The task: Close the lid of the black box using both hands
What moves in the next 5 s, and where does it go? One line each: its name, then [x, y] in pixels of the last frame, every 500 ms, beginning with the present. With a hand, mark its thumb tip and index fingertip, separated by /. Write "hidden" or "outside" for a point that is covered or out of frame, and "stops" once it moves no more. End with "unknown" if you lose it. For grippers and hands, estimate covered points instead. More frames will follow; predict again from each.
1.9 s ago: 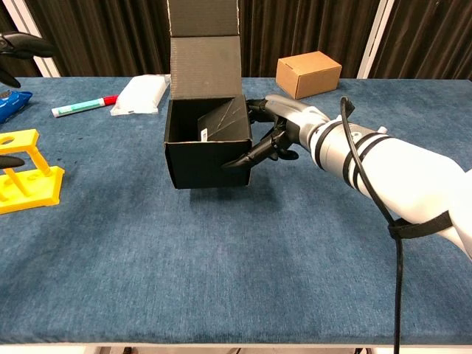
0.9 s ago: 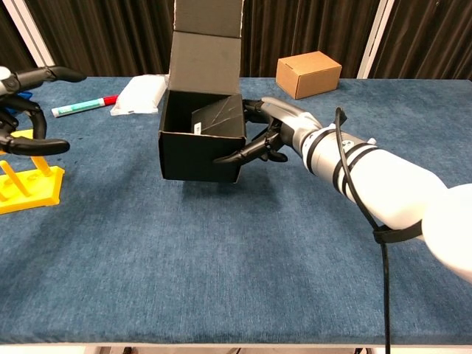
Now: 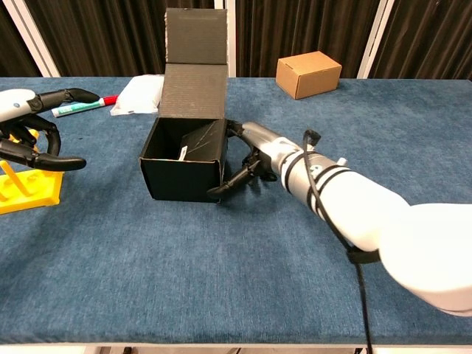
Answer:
black cardboard box with lid: [190, 112] [191, 112] [195, 111] [198, 111] [199, 112] [201, 115] [207, 117] [204, 123] [204, 124] [204, 123] [203, 120]
left robot hand: [85, 163]/[98, 98] [111, 180]/[132, 107] [136, 187]/[158, 113] [150, 182]/[167, 116] [160, 179]/[166, 118] [169, 179]/[169, 118] [172, 187]/[173, 119] [171, 193]/[173, 128] [171, 194]/[173, 128] [172, 193]/[173, 128] [170, 190]/[170, 125]
right robot hand: [208, 192]/[220, 126] [295, 142]/[296, 70] [357, 110]/[357, 32] [378, 105]/[381, 25] [375, 117]/[373, 35] [346, 139]/[324, 55] [290, 152]/[248, 109] [268, 184]/[234, 151] [247, 197]/[217, 166] [244, 203]/[213, 173] [230, 188]/[209, 171]

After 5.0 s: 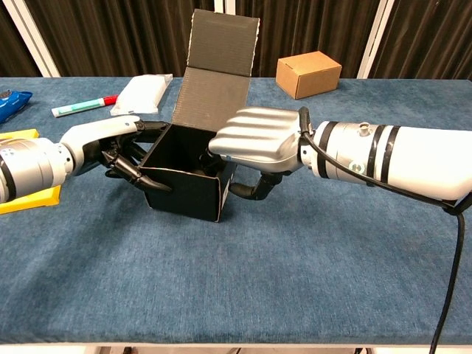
black cardboard box with lid: [203, 120] [202, 119] [202, 120] [204, 122] [204, 120] [197, 121] [186, 137] [183, 149] [183, 151] [186, 154] [195, 154]
left robot hand: [170, 190]/[170, 125] [168, 192]/[169, 125] [166, 195]/[170, 124] [167, 196]/[172, 125] [172, 190]/[173, 125] [176, 182]/[170, 118] [176, 173]/[165, 109] [169, 172]/[156, 107] [124, 184]/[122, 112] [91, 196]/[103, 117] [90, 196]/[105, 117]
right robot hand: [230, 188]/[209, 171] [245, 193]/[191, 144] [275, 181]/[217, 106] [307, 162]/[269, 91] [283, 121]/[274, 75] [217, 76]/[215, 31] [201, 95]/[175, 47] [202, 109]/[166, 41] [187, 119]/[158, 46] [188, 152]/[164, 92] [196, 165]/[183, 133]

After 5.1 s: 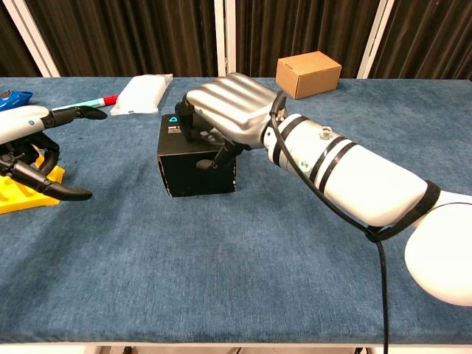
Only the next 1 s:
left robot hand: [91, 195]/[106, 116] [69, 178]/[86, 90] outside
right robot hand: [198, 164]/[188, 139] [223, 133]/[199, 100] outside

